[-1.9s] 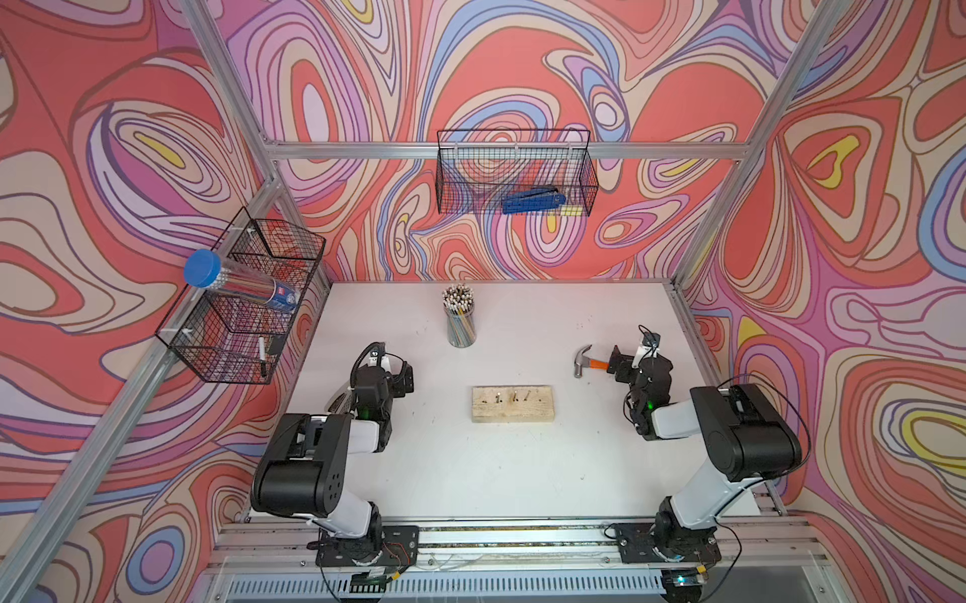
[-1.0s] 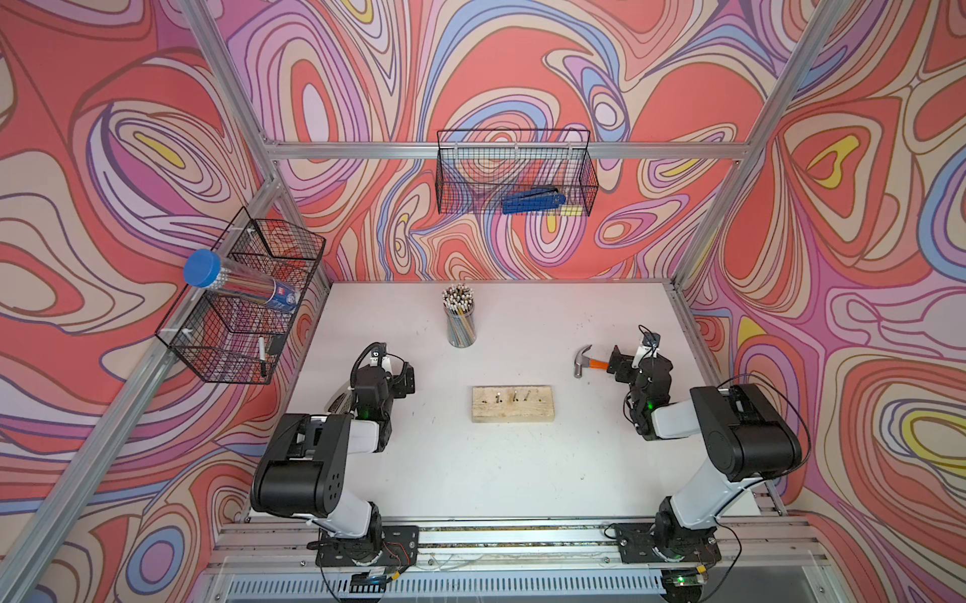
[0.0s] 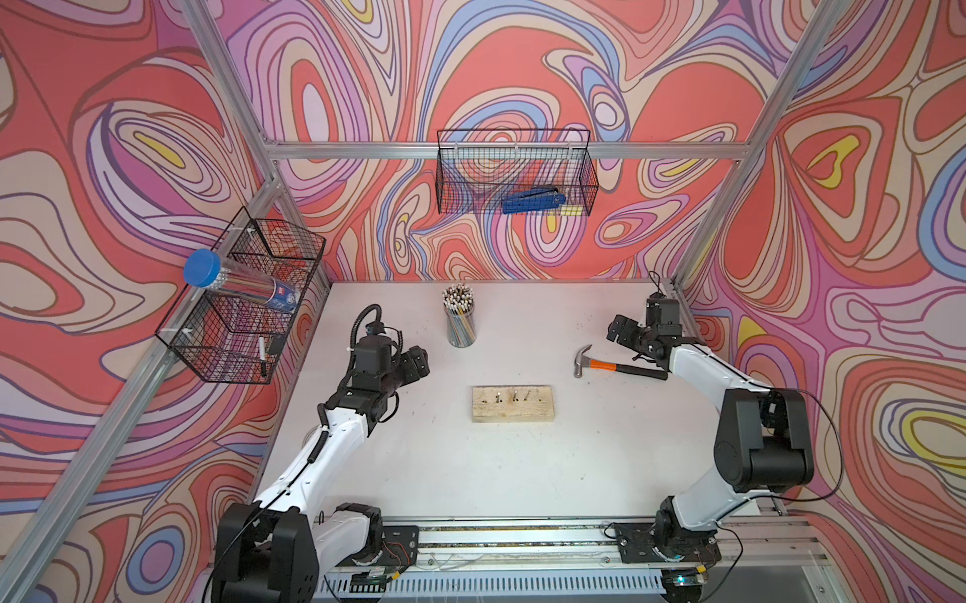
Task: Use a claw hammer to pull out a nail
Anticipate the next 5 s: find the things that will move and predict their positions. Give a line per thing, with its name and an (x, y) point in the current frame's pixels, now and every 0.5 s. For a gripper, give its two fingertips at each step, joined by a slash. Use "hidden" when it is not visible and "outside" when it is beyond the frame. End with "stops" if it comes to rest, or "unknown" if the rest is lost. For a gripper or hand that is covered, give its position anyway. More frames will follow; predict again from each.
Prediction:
claw hammer with orange and black handle: (616, 366) (616, 367) (614, 373) (606, 393) (602, 404) (602, 404) (600, 404) (590, 401) (587, 401) (585, 395) (574, 382)
robot's left gripper: (398, 364)/(426, 353) (441, 388)/(469, 382) (450, 392)/(477, 387) (458, 394)/(485, 389) (464, 394)/(491, 389) (465, 393)/(491, 389) (466, 388)/(493, 383) (466, 385)/(494, 380) (467, 381)/(494, 377) (470, 356)/(498, 352) (486, 341)/(512, 337)
robot's right gripper: (611, 328)/(641, 341) (599, 344)/(625, 358) (596, 354)/(621, 369) (591, 380)/(614, 394) (586, 396)/(605, 401) (588, 394)/(601, 396) (583, 387)/(595, 387) (580, 383)/(592, 383) (580, 384)/(587, 384) (577, 379)/(583, 379) (566, 357)/(573, 357)

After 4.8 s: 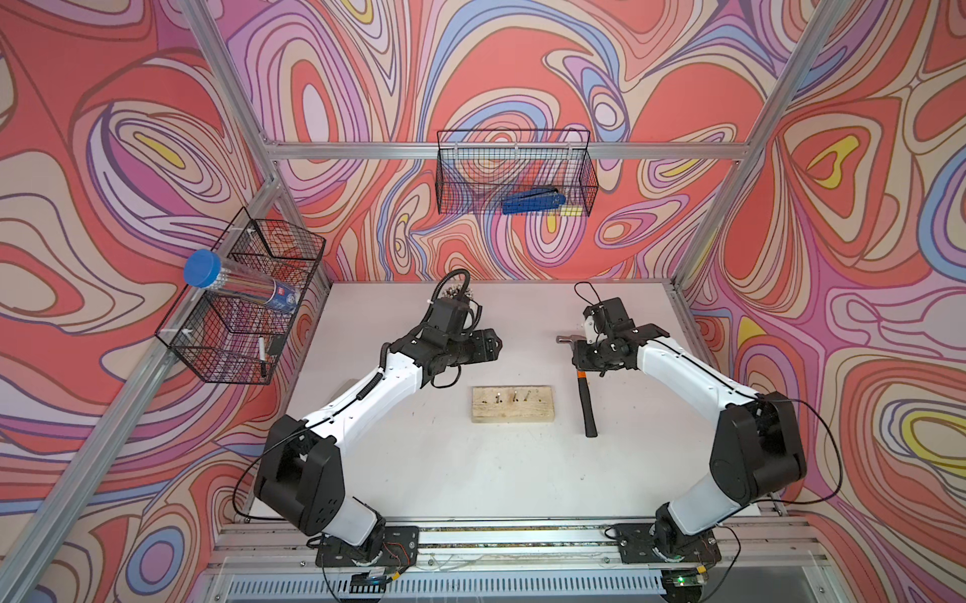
claw hammer with orange and black handle: (583, 383) (561, 380) (549, 383) (545, 382) (546, 381) (533, 369) (512, 351) (506, 344) (503, 329) (509, 317) (512, 313)
robot's left gripper: (477, 348)/(502, 344) (500, 338)/(524, 333) (515, 344)/(534, 338) (528, 349)/(537, 345) (528, 350)/(534, 348) (502, 345)/(507, 342) (486, 337)/(491, 334) (477, 333)/(481, 329) (473, 322)/(476, 318) (471, 311)/(473, 307) (479, 309)/(481, 305)
robot's right gripper: (574, 361)/(580, 361) (546, 356)/(552, 355) (529, 364)/(535, 362) (529, 363)/(534, 360) (529, 360)/(536, 354) (526, 345)/(556, 330) (543, 321)/(576, 317) (557, 316)/(574, 327) (554, 320)/(558, 333) (547, 315)/(547, 329) (536, 313)/(535, 319)

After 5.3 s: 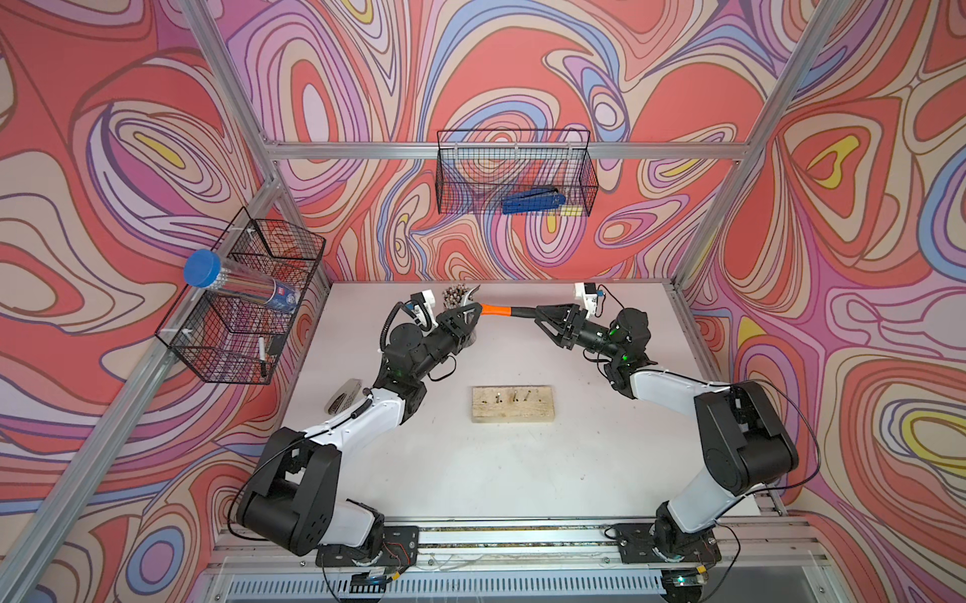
claw hammer with orange and black handle: (513, 312) (515, 312) (516, 312) (519, 312) (522, 312) (543, 311) (593, 342) (574, 374) (564, 355) (564, 347) (563, 366)
robot's left gripper: (480, 310)/(482, 306) (475, 312)/(476, 308) (477, 311)/(478, 306) (478, 310)/(478, 305) (478, 320)/(480, 311) (452, 337)/(464, 328) (447, 392)/(464, 386) (454, 416)/(468, 412) (463, 419)/(474, 415) (461, 410)/(476, 406) (468, 394)/(489, 395)
robot's right gripper: (537, 309)/(535, 319) (546, 302)/(543, 311) (538, 308)/(536, 313) (537, 307)/(537, 309) (539, 309)/(538, 311) (566, 302)/(569, 304) (604, 330)/(609, 331) (581, 356)/(587, 356) (569, 340)/(575, 339) (571, 330)/(577, 330) (566, 348)/(571, 347)

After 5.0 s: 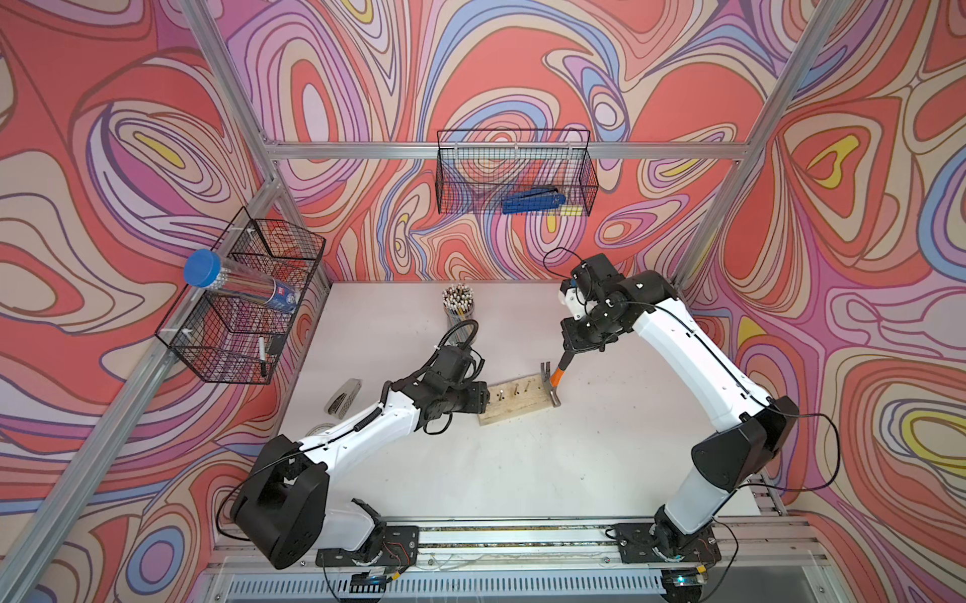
claw hammer with orange and black handle: (563, 365) (557, 378) (549, 382) (544, 378) (544, 378) (545, 382) (542, 380) (539, 377) stops
robot's right gripper: (567, 347)/(573, 346) (560, 361)/(566, 360) (550, 367)/(556, 366) (546, 358)/(551, 357) stops

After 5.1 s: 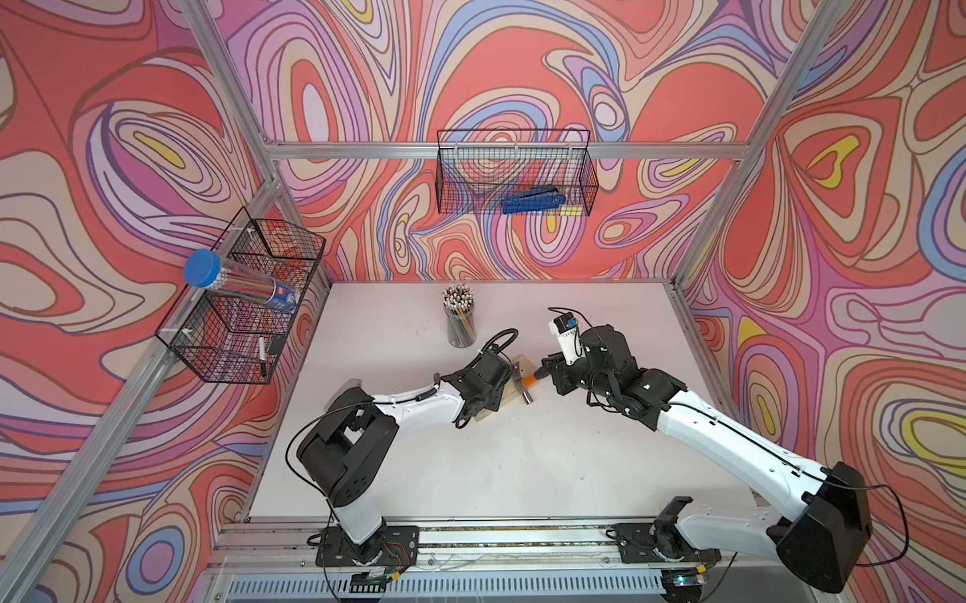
claw hammer with orange and black handle: (536, 375) (536, 375) (534, 374) (535, 374) (536, 376) (538, 377) (539, 378) (549, 378) (558, 378) (566, 351) (565, 346)
robot's right gripper: (543, 362)/(548, 360) (545, 362)/(550, 360) (542, 361)/(547, 359) (543, 362)/(549, 360) (545, 364)/(551, 362) (548, 368)/(553, 366) (550, 370)/(555, 368) (553, 372)/(558, 371) (559, 373)/(564, 372) (580, 340)/(586, 340) (565, 330)/(571, 329)

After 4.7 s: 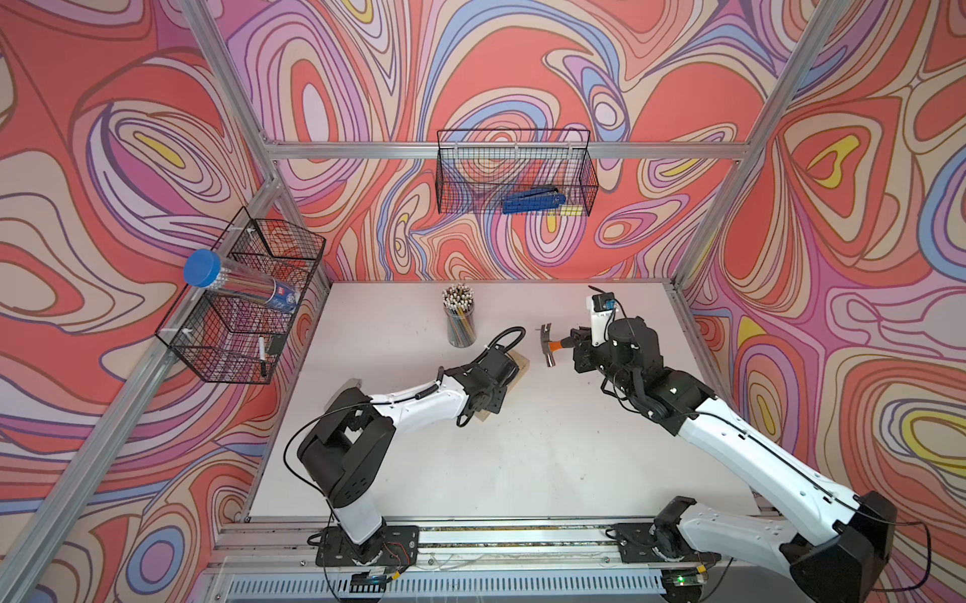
claw hammer with orange and black handle: (565, 342) (565, 348) (553, 358) (544, 368) (542, 372) (542, 373) (540, 377) (538, 380) (536, 380) stops
robot's left gripper: (478, 387)/(496, 394) (480, 364)/(502, 373) (479, 384)/(499, 397) (486, 387)/(501, 403) (494, 390)/(496, 392) (494, 391)/(495, 392) (492, 396)/(493, 398) (492, 403)/(492, 405) (486, 403)/(487, 404) stops
robot's right gripper: (572, 331)/(579, 330) (574, 327)/(580, 327) (573, 333)/(577, 333) (562, 339)/(566, 340) (560, 341)/(563, 342) (560, 342)/(564, 342) (556, 346)/(559, 346) (555, 348)/(558, 349) stops

